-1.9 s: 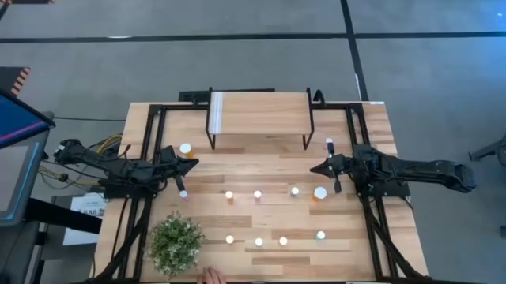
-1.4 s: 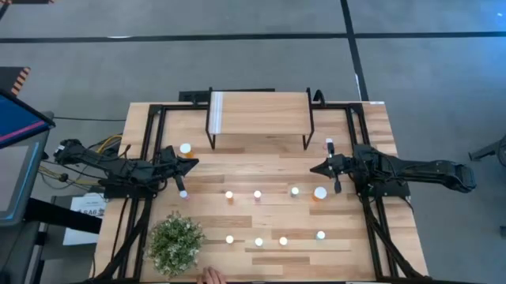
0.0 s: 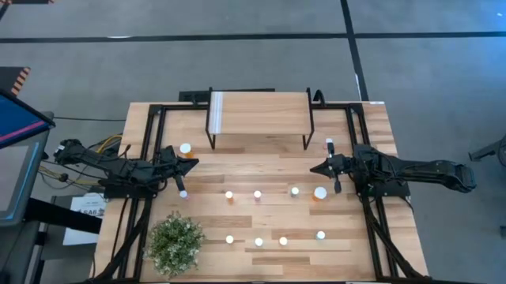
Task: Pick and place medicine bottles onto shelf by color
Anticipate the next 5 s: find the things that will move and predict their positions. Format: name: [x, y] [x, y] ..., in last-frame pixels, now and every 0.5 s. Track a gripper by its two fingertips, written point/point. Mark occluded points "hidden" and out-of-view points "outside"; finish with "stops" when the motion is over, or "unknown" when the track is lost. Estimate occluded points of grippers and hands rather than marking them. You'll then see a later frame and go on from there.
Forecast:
robot's left gripper: [199, 161]/[199, 161] [199, 161]/[199, 161] [199, 161]/[199, 161] [199, 161]/[199, 161] [199, 160]/[199, 160] [198, 157]/[198, 157] [197, 155]/[197, 155] [194, 150]/[194, 150] stops
robot's right gripper: [310, 172]/[310, 170] [310, 172]/[310, 170] [310, 165]/[310, 163] [310, 162]/[310, 161] [310, 160]/[310, 159] [316, 146]/[316, 145] [325, 135]/[326, 134] [328, 142]/[336, 138] stops

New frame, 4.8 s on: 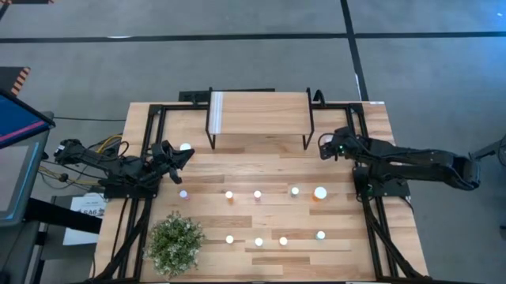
robot's right gripper: [324, 143]/[335, 140] [326, 142]/[332, 141] [327, 142]/[331, 141] [320, 142]/[327, 138] [318, 146]/[323, 137] [321, 153]/[324, 143] [327, 150]/[327, 140] [326, 146]/[322, 136] [326, 145]/[323, 135] [325, 145]/[321, 135] [327, 149]/[326, 142]

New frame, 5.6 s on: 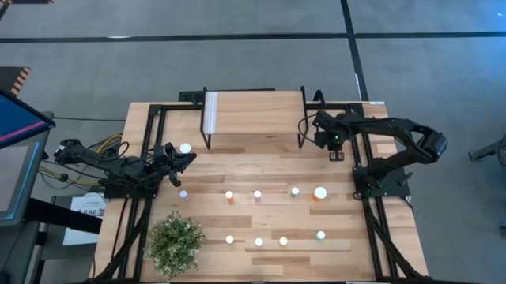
pink bottle with white cap: hidden [323, 125] [311, 116] [289, 118] [275, 125] [268, 129] [261, 133] [241, 138] [231, 143] stops
robot's left gripper: [197, 155]/[197, 155] [197, 155]/[197, 155] [197, 155]/[197, 155] [194, 153]/[194, 153] [188, 140]/[189, 141] [202, 133]/[205, 138] [230, 132]/[234, 144] [236, 133]/[240, 145] [236, 134]/[240, 146] stops
robot's right gripper: [332, 148]/[332, 143] [329, 139]/[330, 134] [308, 114]/[310, 109] [282, 126]/[282, 120] [267, 127]/[267, 121] [262, 128]/[262, 122] [258, 136]/[258, 130] [237, 142]/[237, 136] [228, 148]/[228, 142] stops

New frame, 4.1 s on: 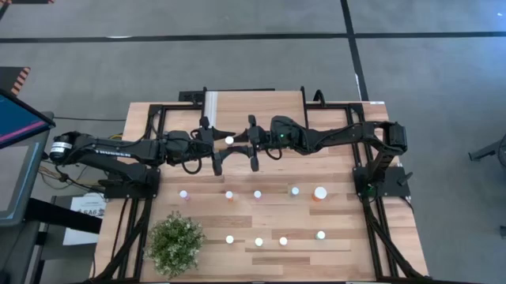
pink bottle with white cap: [229, 144] [229, 144] [229, 144] [226, 135] [221, 120] [216, 104] [219, 101] stops
robot's left gripper: [236, 134]/[239, 145] [235, 137]/[237, 143] [235, 138]/[237, 143] [231, 133]/[233, 138] [220, 108]/[224, 113] [219, 97]/[223, 99] [219, 91]/[224, 93] [218, 93]/[223, 95] [215, 92]/[221, 94] [217, 94]/[223, 96] [217, 96]/[223, 98]
robot's right gripper: [228, 148]/[228, 142] [228, 148]/[228, 142] [228, 149]/[228, 141] [234, 147]/[235, 133] [250, 145]/[252, 133] [255, 151]/[257, 139] stops

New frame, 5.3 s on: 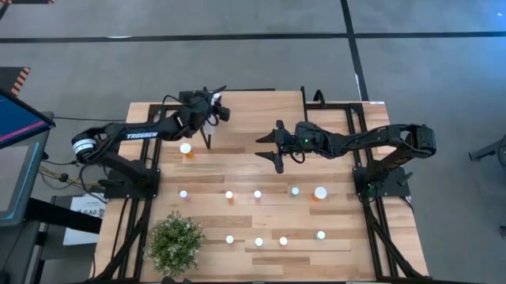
large orange bottle with white cap: [187, 151] [187, 151] [187, 151] [187, 151] [187, 151] [187, 151] hidden hidden hidden hidden [182, 135]
robot's left gripper: [214, 94]/[220, 96] [212, 95]/[218, 98] [210, 94]/[222, 100] [201, 100]/[212, 109] [188, 127]/[195, 139] [184, 138]/[193, 148] [182, 142]/[195, 152] [178, 143]/[192, 152] [183, 147]/[194, 154] [185, 149]/[192, 153] [182, 140]/[189, 145]

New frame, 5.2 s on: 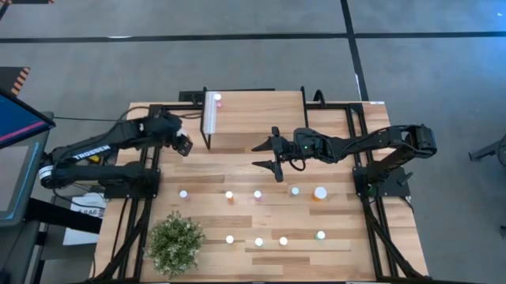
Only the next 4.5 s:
large orange bottle with white cap: [182, 135] [195, 121] hidden hidden [221, 108] [217, 109] [216, 110] [218, 111] stops
robot's left gripper: [179, 134]/[187, 139] [192, 117]/[199, 124] [218, 110]/[223, 118] [213, 111]/[219, 118] [214, 109]/[220, 117] [210, 105]/[216, 112] [210, 107]/[217, 115] [215, 111]/[221, 118] stops

